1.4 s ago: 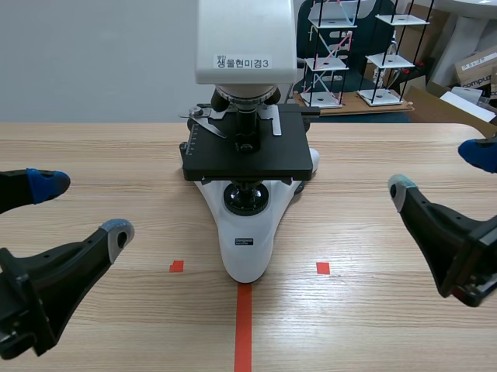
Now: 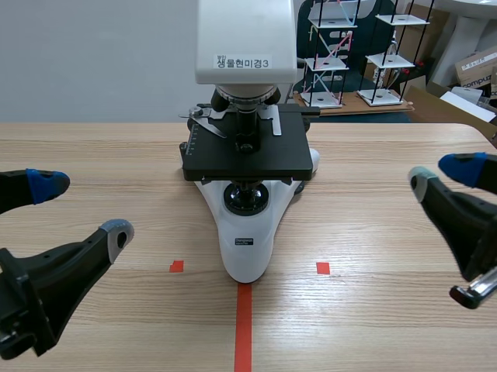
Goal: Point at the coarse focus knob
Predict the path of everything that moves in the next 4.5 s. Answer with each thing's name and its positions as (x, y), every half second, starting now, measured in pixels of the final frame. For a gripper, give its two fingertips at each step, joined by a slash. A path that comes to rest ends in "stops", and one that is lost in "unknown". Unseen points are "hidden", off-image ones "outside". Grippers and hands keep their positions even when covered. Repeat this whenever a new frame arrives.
right gripper: (440, 163)/(413, 171) (442, 113)/(429, 116) (426, 52)/(419, 53) (400, 12)/(394, 14) (360, 28)/(355, 31) (340, 43)/(336, 46) (341, 48)/(337, 51) stops

